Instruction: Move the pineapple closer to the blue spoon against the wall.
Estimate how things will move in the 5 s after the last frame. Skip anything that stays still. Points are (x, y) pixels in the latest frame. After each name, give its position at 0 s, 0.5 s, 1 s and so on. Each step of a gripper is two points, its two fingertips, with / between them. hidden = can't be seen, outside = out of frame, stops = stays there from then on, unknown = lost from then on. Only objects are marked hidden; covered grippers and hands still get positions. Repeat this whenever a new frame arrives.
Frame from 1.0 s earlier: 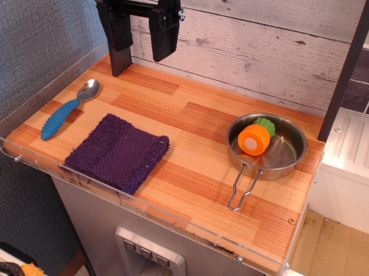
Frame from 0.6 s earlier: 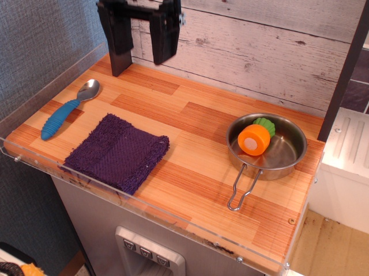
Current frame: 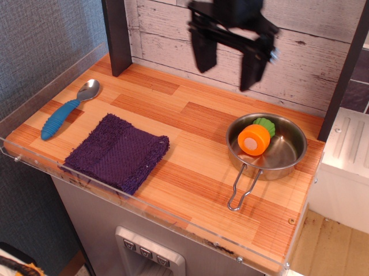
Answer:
orange toy with green top: (257, 136) (257, 136) (257, 136) (264, 137) (274, 124) (203, 50) (126, 67) (131, 77) (148, 83) (160, 85) (175, 85)
black robot gripper: (206, 70)/(247, 89) (232, 96)/(273, 113) (245, 119)/(285, 136) (249, 132)/(284, 147) (258, 125)/(292, 140) (188, 54)/(219, 66) (115, 71)/(139, 81) (120, 80)/(144, 91) (135, 85)/(161, 95) (135, 63)/(164, 73) (137, 51)/(167, 63)

